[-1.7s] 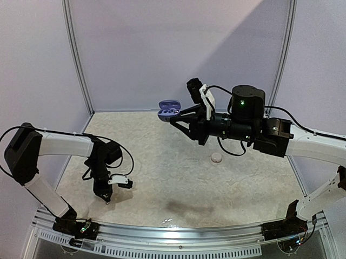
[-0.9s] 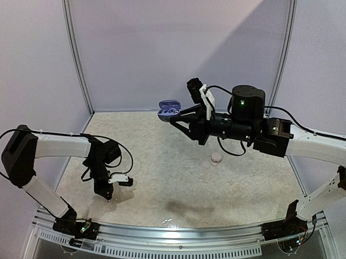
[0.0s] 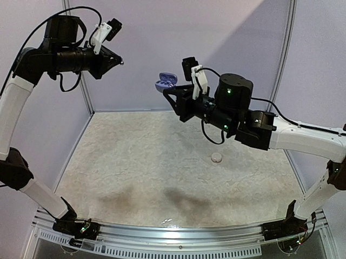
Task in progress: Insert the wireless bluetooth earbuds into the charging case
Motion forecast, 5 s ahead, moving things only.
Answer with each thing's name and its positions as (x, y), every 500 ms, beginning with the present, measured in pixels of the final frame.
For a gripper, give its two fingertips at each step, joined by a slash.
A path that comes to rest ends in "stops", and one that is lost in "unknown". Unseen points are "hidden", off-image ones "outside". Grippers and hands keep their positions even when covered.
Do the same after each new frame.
blue-purple charging case: (166, 83) (156, 75) (154, 73) (154, 72) (153, 73) (153, 74) (153, 74) (153, 75) (153, 78) (153, 80) (152, 83)
glossy purple earbud: (122, 63) (141, 66) (147, 68) (149, 69) (149, 69) (149, 70) (149, 71) (149, 72) (149, 74) (149, 76) (148, 80)
glossy purple earbud: (170, 85) (160, 77) (157, 75) (157, 75) (156, 75) (156, 76) (156, 76) (156, 77) (156, 79) (155, 81) (154, 84)
robot's left gripper: (120, 60)/(122, 61) (139, 61)/(141, 63) (145, 64)/(148, 66) (147, 69)/(149, 70) (146, 66)/(148, 68) (147, 68)/(149, 70) (146, 69)/(150, 72) (142, 66)/(149, 72) (143, 69)/(149, 75) (143, 71)/(149, 78) (142, 73)/(148, 81)
robot's right gripper: (164, 93)/(171, 90) (152, 83)/(159, 79) (151, 81)/(158, 78) (150, 83)/(158, 79) (149, 84)/(157, 80) (150, 84)/(157, 80) (150, 84)/(157, 81) (150, 84)/(157, 81) (150, 87)/(157, 84) (150, 90)/(158, 86) (150, 91)/(157, 88)

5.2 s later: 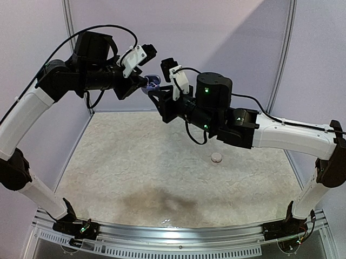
blue-purple charging case: (151, 85) (150, 86) (150, 86) (152, 79) (152, 76) (151, 78) (150, 82) (152, 80) (150, 86) (148, 94) (146, 98)
glossy purple earbud: (147, 81) (145, 83) (145, 81) (147, 77) (146, 74) (145, 76) (145, 80) (146, 78) (144, 86) (141, 95) (140, 101)
glossy purple earbud: (154, 86) (153, 86) (154, 86) (155, 79) (156, 76) (155, 78) (154, 82) (155, 80) (154, 88) (152, 96) (150, 101)
robot's left gripper: (142, 74)/(148, 84) (139, 72)/(146, 85) (138, 72)/(145, 86) (142, 79)/(149, 94) (135, 64)/(140, 71) (141, 66)/(144, 69) (143, 73)/(145, 76) (138, 76)/(142, 80) (136, 72)/(138, 82) (140, 92)/(139, 105) (140, 93)/(139, 105)
robot's right gripper: (149, 93)/(156, 90) (149, 94)/(156, 90) (150, 93)/(156, 90) (151, 86)/(158, 83) (151, 85)/(157, 82) (149, 86)/(155, 83) (149, 91)/(155, 88) (150, 90)/(157, 87) (152, 99)/(157, 93) (150, 106)/(154, 98) (149, 109)/(152, 101)

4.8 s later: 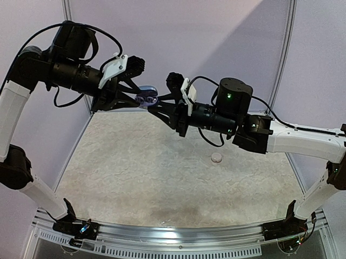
blue-purple charging case: (146, 97) (144, 100) (144, 100) (144, 100) (144, 102) (143, 103) (142, 102) (144, 101) (143, 101) (140, 102) (140, 105)
glossy purple earbud: (140, 100) (138, 102) (138, 101) (138, 101) (138, 103) (138, 105) (137, 103) (138, 101) (137, 102) (134, 103) (132, 104)
glossy purple earbud: (151, 100) (149, 102) (149, 102) (149, 101) (149, 104) (148, 105) (148, 103) (149, 102) (149, 102) (146, 103) (145, 104)
robot's left gripper: (140, 93)/(139, 106) (145, 96)/(144, 106) (143, 94)/(142, 104) (144, 96)/(143, 104) (142, 100)/(142, 102) (138, 103)/(138, 104) (138, 100)/(138, 101) (139, 98)/(138, 104) (133, 81)/(132, 93) (137, 71)/(140, 81) (150, 86)/(151, 97)
robot's right gripper: (149, 109)/(153, 101) (146, 112)/(150, 104) (146, 111)/(150, 103) (146, 111)/(150, 104) (147, 112)/(150, 104) (146, 116)/(149, 108) (145, 113)/(148, 105) (147, 114)/(149, 105) (151, 107)/(154, 99) (146, 117)/(148, 108) (144, 115)/(146, 107)

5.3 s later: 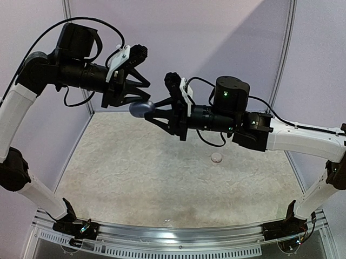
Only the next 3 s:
blue-purple charging case: (142, 109) (181, 114) (188, 156) (187, 166) stops
robot's left gripper: (149, 86)/(149, 98) (123, 75)/(137, 96) (120, 86)/(135, 106) (119, 85)/(134, 105) (119, 86)/(133, 106) (92, 121)/(110, 130) (76, 144)/(95, 145)
robot's right gripper: (146, 115)/(149, 108) (183, 118)/(187, 118) (188, 160)/(191, 163) (186, 164)/(190, 168) (184, 158)/(201, 167) (220, 121)/(236, 130) (263, 130)/(280, 140)

